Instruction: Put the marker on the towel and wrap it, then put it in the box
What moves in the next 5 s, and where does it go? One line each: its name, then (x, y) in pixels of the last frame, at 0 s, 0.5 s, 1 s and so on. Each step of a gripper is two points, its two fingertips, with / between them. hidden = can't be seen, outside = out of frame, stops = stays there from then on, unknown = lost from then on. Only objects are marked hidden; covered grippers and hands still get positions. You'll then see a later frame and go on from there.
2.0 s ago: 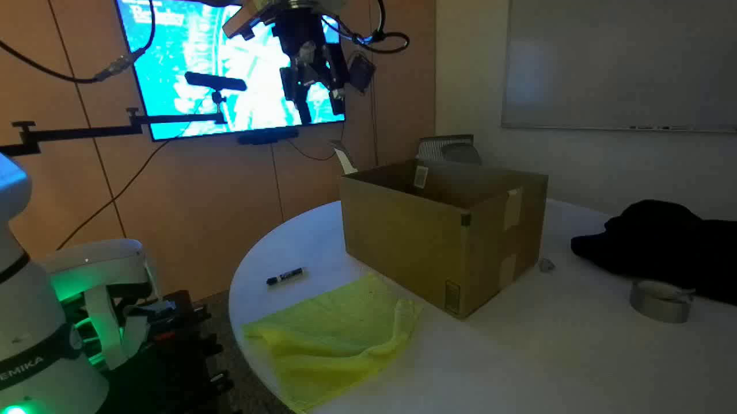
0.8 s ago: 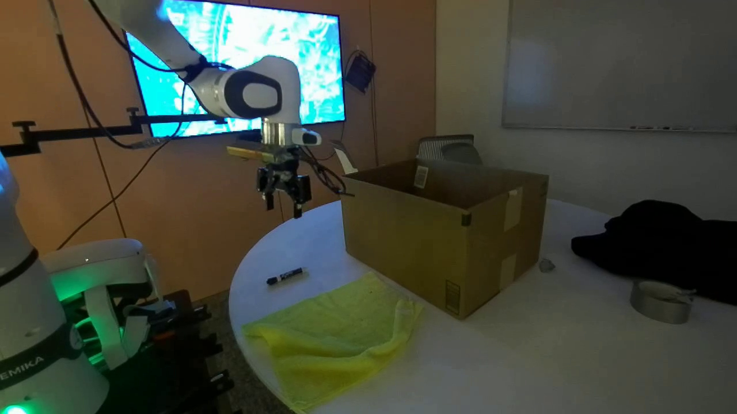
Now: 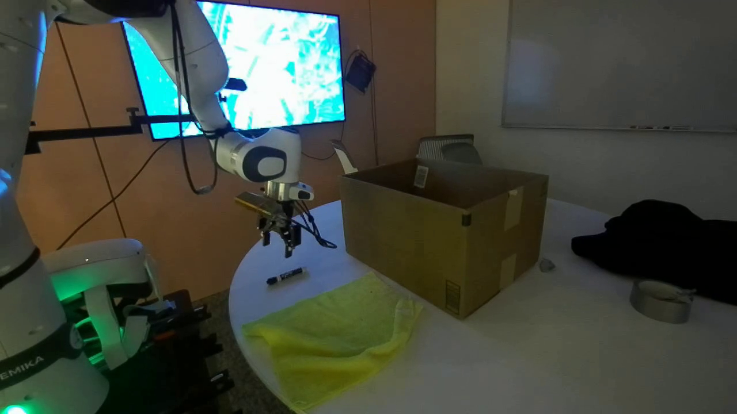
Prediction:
black and white marker: (286, 276) (286, 276) (286, 276) (288, 275) (296, 270) (316, 275) (328, 297) (326, 317) (324, 325) stops
gripper: (288, 256)/(267, 246) (292, 273)/(271, 263) (294, 284)/(276, 276) (292, 279)/(286, 276) (295, 272)/(290, 270) (323, 275)/(319, 273) (333, 301)/(330, 298) (327, 322)/(324, 318) (328, 328)/(321, 314) (322, 311)/(311, 294) (311, 309)/(294, 292)

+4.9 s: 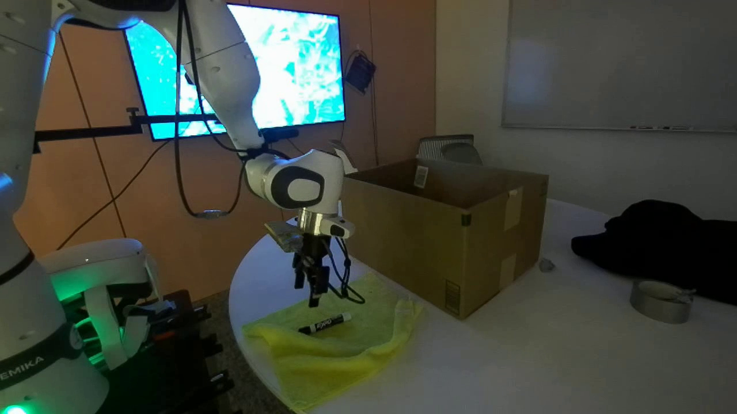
black and white marker: (325, 324) (325, 324) (320, 324) (315, 323) (310, 323) (306, 324) (309, 322) (314, 321) (315, 327) (316, 329) hidden
yellow towel: (334, 338) (334, 338) (329, 339) (323, 341) stops
gripper: (314, 306)/(299, 289) (299, 325)/(274, 308) (278, 340)/(243, 329) (273, 340)/(235, 334) (266, 343)/(242, 339) (261, 336)/(258, 336) (280, 314)/(276, 314) (292, 308)/(289, 308) (295, 317)/(293, 316) (304, 337)/(300, 329) (334, 323)/(321, 306)

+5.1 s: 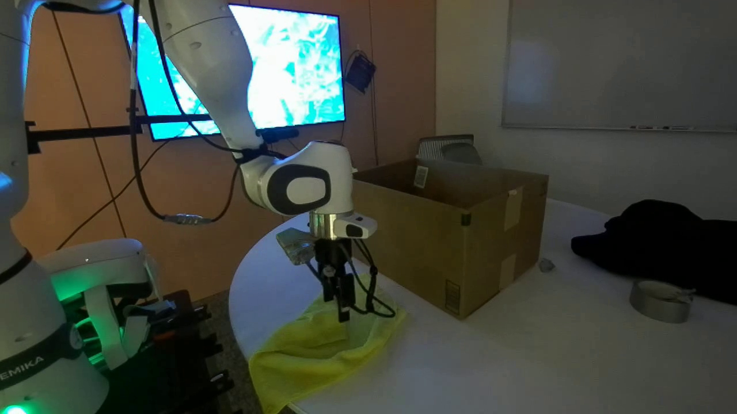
yellow towel: (322, 345) (322, 345) (322, 345) (322, 345) (324, 345) (323, 345) (319, 346) (314, 343) (301, 343) stops
gripper: (343, 320)/(328, 303) (396, 306)/(371, 292) (411, 323)/(381, 309) (410, 342)/(378, 325) (407, 343)/(387, 332) (393, 338)/(391, 337) (381, 328)/(378, 327) (351, 302)/(349, 301) (311, 297)/(309, 297) (312, 292)/(295, 288) (327, 262)/(301, 256)

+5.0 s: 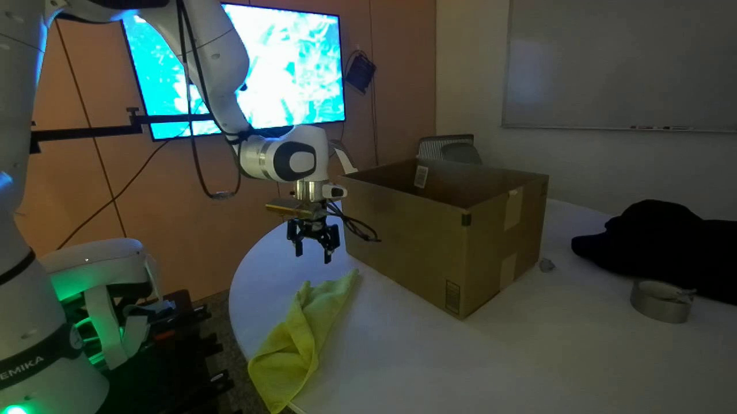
yellow towel: (299, 340) (299, 340) (299, 340) (299, 340) (299, 341) (298, 342) (298, 341) (296, 339) (293, 341) (289, 349) (288, 352)
gripper: (327, 262)/(301, 256) (332, 261)/(307, 255) (340, 268)/(315, 262) (348, 277)/(323, 270) (352, 285)/(331, 279) (347, 285)/(340, 283) (346, 286)/(344, 285) (339, 275)/(336, 274) (322, 277)/(320, 276) (310, 303)/(308, 302) (302, 313)/(294, 301)

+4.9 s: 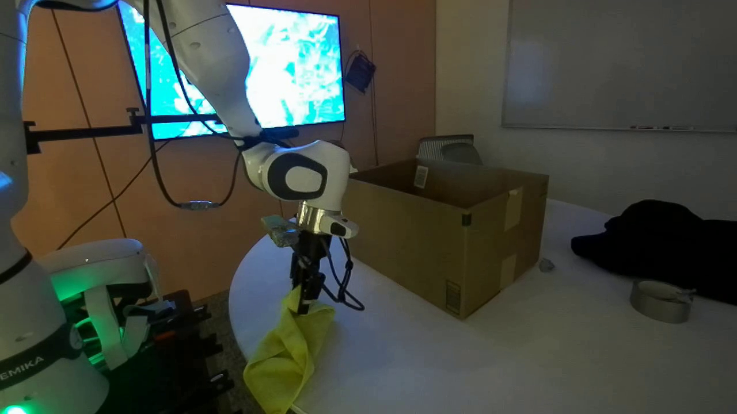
yellow towel: (288, 352) (287, 355) (287, 355) (287, 355) (287, 355) (287, 356) (284, 360) (292, 360) (310, 343) (351, 280) (390, 198)
gripper: (303, 313)/(296, 302) (289, 307)/(280, 287) (267, 301)/(262, 280) (274, 312)/(267, 292) (300, 325)/(285, 308) (320, 333)/(300, 317) (324, 341)/(300, 324) (325, 340)/(313, 333) (335, 322)/(335, 322) (368, 264)/(368, 264) (405, 177)/(405, 177)

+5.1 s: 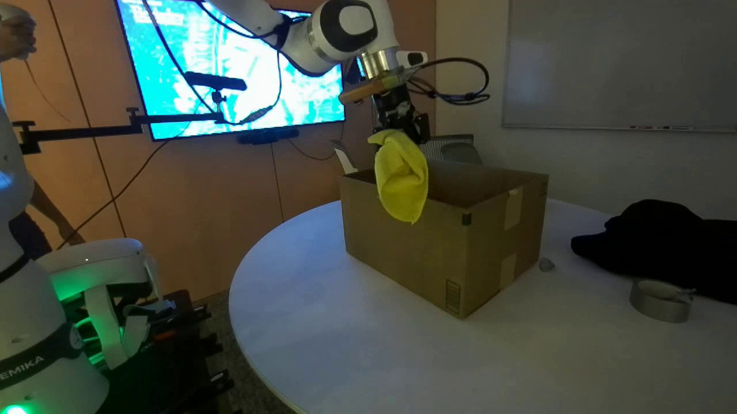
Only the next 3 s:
yellow towel: (401, 176) (411, 173) (410, 201) hidden hidden hidden hidden
gripper: (411, 162)/(411, 162) (420, 164)/(420, 164) (416, 196)/(416, 196) (420, 199)/(407, 199) (434, 177)/(407, 180) (435, 152)/(405, 154) (409, 155)/(379, 151)

